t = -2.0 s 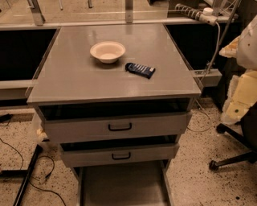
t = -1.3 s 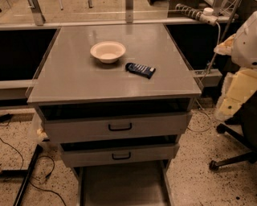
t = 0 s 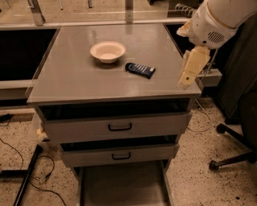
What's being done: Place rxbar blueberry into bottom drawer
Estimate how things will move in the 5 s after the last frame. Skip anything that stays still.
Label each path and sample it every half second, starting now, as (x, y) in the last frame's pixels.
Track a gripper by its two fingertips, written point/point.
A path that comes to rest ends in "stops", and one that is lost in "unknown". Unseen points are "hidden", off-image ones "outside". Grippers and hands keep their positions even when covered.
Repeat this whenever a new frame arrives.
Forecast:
white robot gripper with yellow fingers: (182, 86)/(178, 33) (169, 84)/(168, 38) (156, 82)/(159, 43) (146, 80)/(153, 45) (143, 78)/(154, 44) (142, 80)/(154, 48) (141, 82)/(153, 51) (140, 81)/(149, 56) (139, 79)/(146, 60) (140, 76)/(143, 66) (140, 75)/(143, 68)

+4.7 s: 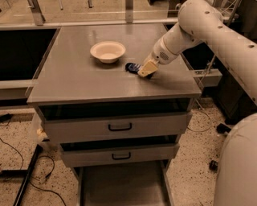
dark blue rxbar blueberry bar: (140, 70) (140, 70) (139, 72) (135, 79) (132, 85) stops
white robot gripper with yellow fingers: (140, 75)/(143, 68) (140, 75)/(143, 68) (140, 74)/(142, 68) (140, 71)/(141, 67) (140, 68)/(139, 65) (140, 67)/(139, 64) (140, 67)/(139, 64) (137, 87)/(143, 58) (135, 96)/(145, 54) (134, 96)/(145, 56) (134, 95)/(146, 58)

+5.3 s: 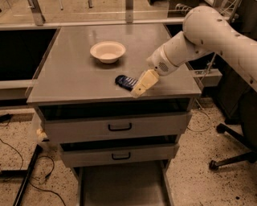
dark blue rxbar blueberry bar: (132, 85) (132, 85) (132, 85) (132, 85) (132, 85) (131, 84) (130, 82) (130, 82) (130, 81) (130, 79) (135, 80)
white robot gripper with yellow fingers: (134, 95)/(147, 60) (134, 97)/(149, 62) (133, 98)/(151, 65) (133, 97)/(150, 67) (133, 95)/(147, 70) (133, 92)/(143, 74) (133, 90)/(138, 81) (133, 89)/(137, 80) (133, 86)/(137, 79) (134, 86)/(137, 77) (140, 88)/(143, 76)

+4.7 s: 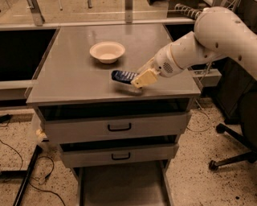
dark blue rxbar blueberry bar: (129, 78) (138, 81) (149, 98) (159, 122) (170, 146) (166, 148) (157, 157) (154, 163) (155, 169) (151, 171) (142, 176)
white robot gripper with yellow fingers: (134, 85)/(137, 75) (143, 89)/(146, 77) (152, 107)/(157, 93) (162, 131)/(167, 116) (171, 155)/(177, 140) (167, 157)/(172, 142) (158, 165)/(163, 152) (154, 171)/(159, 158) (155, 177)/(159, 165) (152, 178)/(156, 167) (143, 183)/(147, 172)

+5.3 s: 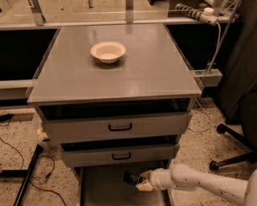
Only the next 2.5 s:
dark blue rxbar blueberry bar: (136, 180) (134, 184) (133, 188) (133, 190) stops
white robot gripper with yellow fingers: (137, 187)/(141, 176) (136, 190)/(138, 179) (135, 194)/(137, 183) (135, 196)/(137, 185) (135, 196)/(137, 185) (135, 196)/(138, 182)

